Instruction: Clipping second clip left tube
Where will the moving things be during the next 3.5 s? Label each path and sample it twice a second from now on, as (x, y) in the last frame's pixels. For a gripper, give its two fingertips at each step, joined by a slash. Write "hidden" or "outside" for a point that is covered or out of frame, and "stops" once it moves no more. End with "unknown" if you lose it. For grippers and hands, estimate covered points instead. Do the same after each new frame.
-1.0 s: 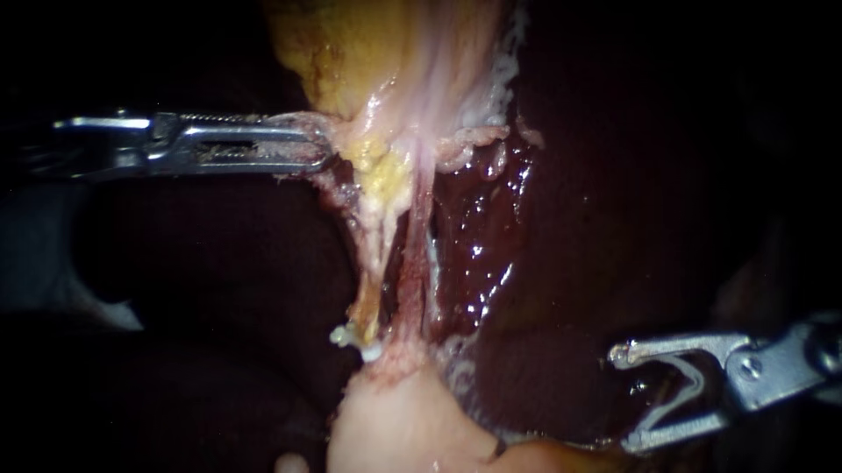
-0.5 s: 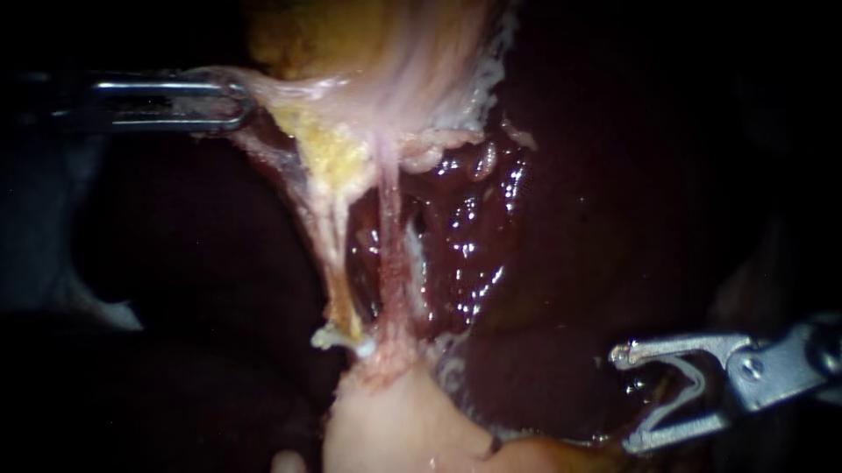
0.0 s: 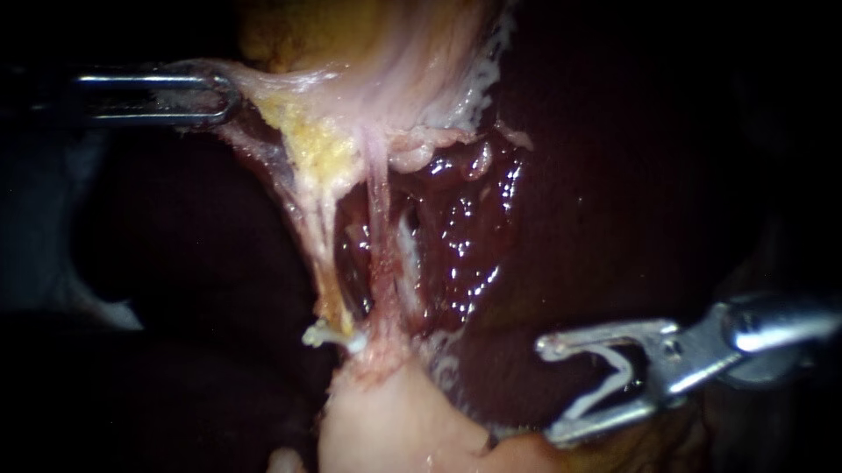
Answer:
white surgical clip: (599, 378) (471, 333) (403, 311) (374, 305) (351, 326) (328, 354) (309, 375) (304, 369)
right gripper: (538, 346)/(550, 436) (423, 306)/(419, 383) (364, 287)/(352, 357) (342, 281)/(326, 350) (314, 303)/(302, 371) (283, 332)/(277, 399) (258, 357)/(258, 417) (255, 368)/(257, 392)

